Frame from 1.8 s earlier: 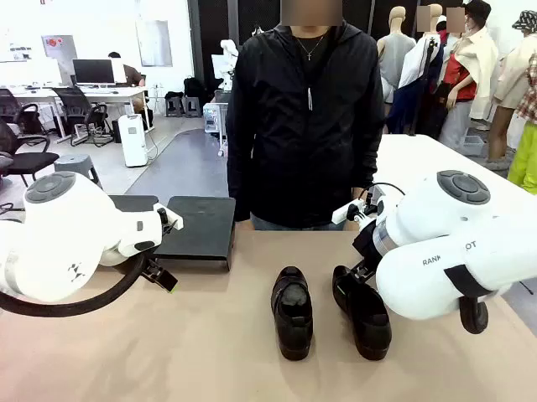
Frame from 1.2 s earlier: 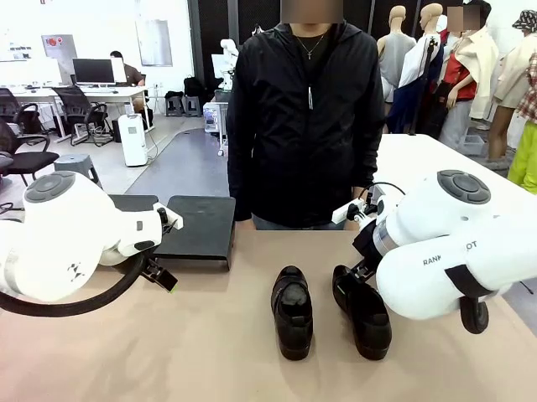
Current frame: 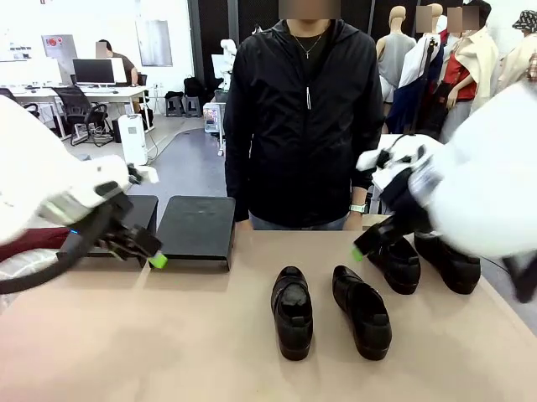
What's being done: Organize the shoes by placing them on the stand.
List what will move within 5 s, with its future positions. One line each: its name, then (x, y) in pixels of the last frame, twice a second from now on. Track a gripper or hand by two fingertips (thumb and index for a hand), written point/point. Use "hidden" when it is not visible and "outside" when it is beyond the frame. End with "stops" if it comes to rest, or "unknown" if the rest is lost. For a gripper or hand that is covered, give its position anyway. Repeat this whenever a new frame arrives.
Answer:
black leather shoe: (394, 261) (394, 261) (394, 261) (390, 256) (344, 215) (311, 192) (308, 195) (309, 195) (309, 192) (309, 190) (311, 187)
hand on the left: (252, 237)/(246, 248) (251, 238)/(245, 248) (250, 238)/(244, 249) (249, 238)/(243, 249) outside (244, 229)/(237, 240) (269, 184)/(268, 195) (292, 164)/(300, 167) (291, 162)/(299, 163) outside outside
hand on the right: (344, 234)/(349, 245) (339, 228)/(344, 239) (366, 225)/(373, 240) (404, 235)/(415, 247) (354, 205)/(365, 223) (320, 180)/(329, 208) (319, 181)/(329, 209) (321, 180)/(330, 209) (323, 179)/(332, 207) (324, 176)/(332, 204) (326, 173)/(335, 201)
robot's left gripper: (162, 264)/(131, 256) (62, 268)/(35, 261) (42, 273)/(14, 266) stops
robot's right gripper: (386, 243)/(354, 257) (514, 259)/(471, 268) (532, 252)/(485, 257) (529, 253)/(482, 259) (502, 238)/(456, 239) outside (528, 261)/(483, 242) (423, 243)/(381, 226) outside/(529, 208) (531, 247)/(492, 221) (445, 244)/(409, 228)

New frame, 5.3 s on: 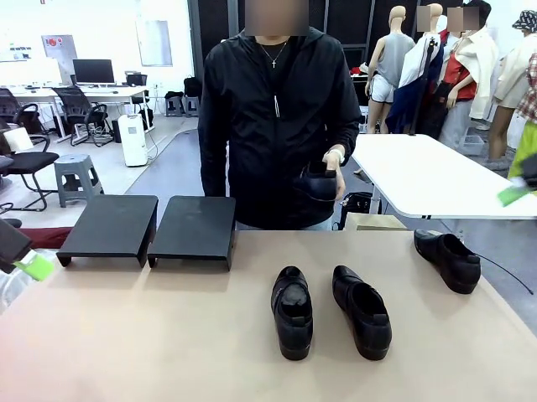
black leather shoe: (293, 312) (293, 312) (293, 312) (293, 312) (293, 312) (293, 312) (293, 312) (293, 312) (293, 312) (294, 302) (298, 283)
black leather shoe: (315, 184) (383, 214) (398, 256) (401, 265) stops
hand on the right: (328, 171)/(338, 199) (404, 199)/(414, 214) (418, 245)/(426, 253) (411, 235)/(422, 248) outside outside outside outside outside outside outside
robot's right gripper: outside/(507, 202) outside outside outside (449, 228)/(405, 217) (358, 267)/(320, 258) (325, 299)/(288, 291) (328, 321)/(291, 317) (323, 322)/(300, 321) (311, 315)/(307, 315) (314, 282)/(312, 282)

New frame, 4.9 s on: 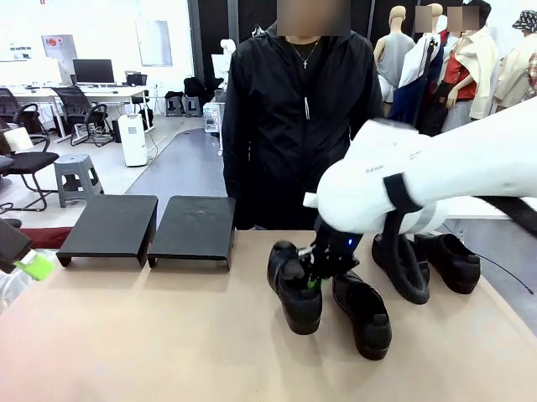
black leather shoe: (295, 287) (310, 265) (296, 274) (233, 302) (214, 327) (216, 332) stops
black leather shoe: (449, 260) (449, 260) (449, 260) (449, 260) (449, 260) (457, 247) hidden hidden hidden (310, 183) (310, 183)
hand on the right: outside outside outside (474, 250)/(488, 260) (468, 254)/(480, 260) (473, 237)/(486, 239) (427, 208)/(440, 218) (346, 176)/(357, 199) outside (320, 171)/(326, 198) (321, 171)/(326, 198)
robot's right gripper: (312, 293)/(311, 292) (331, 267)/(329, 267) (315, 277)/(313, 277) (224, 313)/(222, 313) (230, 331)/(228, 331) (232, 328)/(210, 323) (261, 293)/(216, 287) (254, 303)/(207, 304) (311, 273)/(263, 269) (524, 224)/(482, 181) outside

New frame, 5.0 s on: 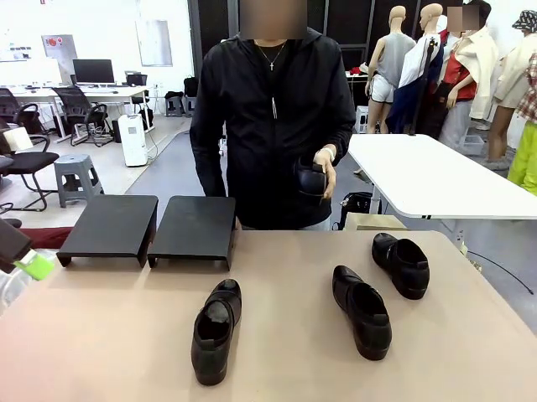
black leather shoe: (310, 183) (313, 185) (329, 180) (336, 178) (342, 176) (343, 176) (343, 175) (345, 175) (346, 172) (343, 170) (341, 169)
brown wooden shoe brush: hidden (271, 180) (307, 147) (314, 148) (319, 148) (319, 147) (319, 146) (320, 144) (319, 144) stops
hand on the left: (242, 229)/(236, 240) (277, 171)/(278, 183) (317, 137)/(328, 137) (322, 136)/(333, 135) (326, 135)/(336, 134) (324, 135)/(334, 134) (322, 134)/(332, 133) (320, 130)/(329, 129) stops
hand on the right: (321, 171)/(326, 198) (328, 172)/(331, 199) (340, 158)/(347, 194) (346, 157)/(354, 194) (352, 156)/(360, 194) (352, 155)/(360, 194) (352, 154)/(360, 193) (353, 153)/(362, 191) (355, 151)/(363, 189) (353, 149)/(360, 187) (351, 148)/(358, 186)
robot's left gripper: (46, 272)/(17, 265) (46, 272)/(18, 265) (46, 272)/(18, 265) (85, 277)/(49, 267) (257, 273)/(205, 278) (261, 275)/(209, 279) (264, 309)/(217, 309) (258, 328)/(214, 329) (258, 335)/(218, 336) (248, 338)/(229, 339) (239, 338)/(238, 338)

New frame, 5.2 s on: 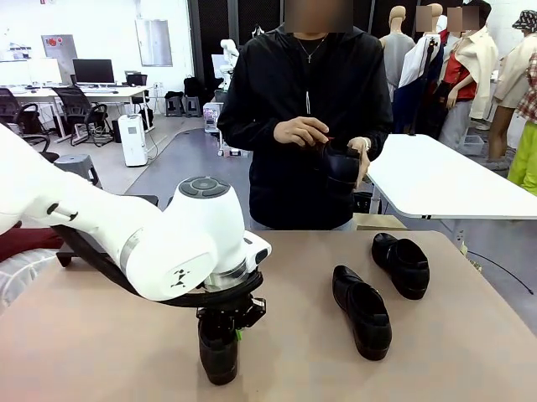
black leather shoe: (221, 331) (201, 292) (95, 283) (68, 271) (65, 229) (63, 204) (76, 205) (85, 200) (86, 207) (89, 216) (89, 216)
robot's left gripper: (240, 336)/(238, 336) (232, 307)/(230, 307) (102, 265)/(100, 265) (77, 271)/(75, 271) (56, 238)/(54, 238) (72, 200)/(70, 200) (77, 205)/(76, 205) (92, 199)/(91, 199) (92, 209)/(91, 208) (103, 212)/(89, 210) (107, 201)/(75, 197)

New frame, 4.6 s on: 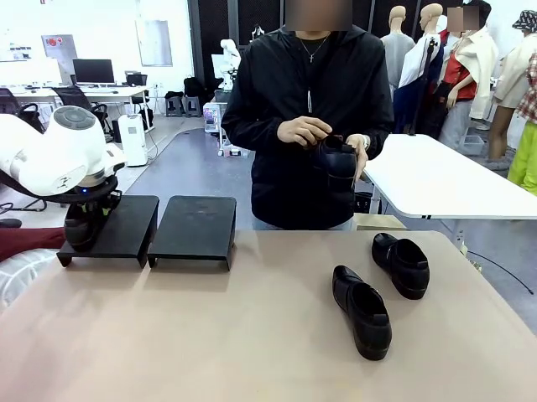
black leather shoe: (336, 166) (335, 165) (334, 164) (332, 164) (326, 166) (324, 168) (329, 173) (353, 191) (377, 210) (401, 228) (425, 246)
brown wooden shoe brush: (321, 139) (317, 137) (316, 137) (313, 136) (294, 131) (268, 164) (248, 212) hidden hidden hidden hidden
hand on the left: (323, 130)/(331, 131) (320, 127)/(329, 127) (320, 127)/(329, 128) (319, 127)/(323, 134) (293, 125)/(304, 138) (264, 161)/(276, 173) (247, 211)/(253, 221) (246, 215)/(250, 225) (245, 219)/(246, 230) (244, 224)/(243, 234) (243, 228)/(240, 239)
hand on the right: (349, 145)/(356, 182) (347, 144)/(355, 180) (346, 143)/(353, 179) (344, 144)/(351, 180) (338, 146)/(345, 181) (336, 147)/(343, 183) (337, 151)/(344, 186) (336, 162)/(342, 192) (334, 174)/(341, 199) (333, 185)/(339, 205) (332, 197)/(338, 211)
robot's left gripper: (105, 211)/(87, 208) (110, 200)/(75, 196) (96, 200)/(74, 202) (36, 213)/(21, 233) (44, 221)/(28, 241) stops
robot's right gripper: outside outside outside outside outside outside outside (523, 260)/(483, 238) outside outside outside

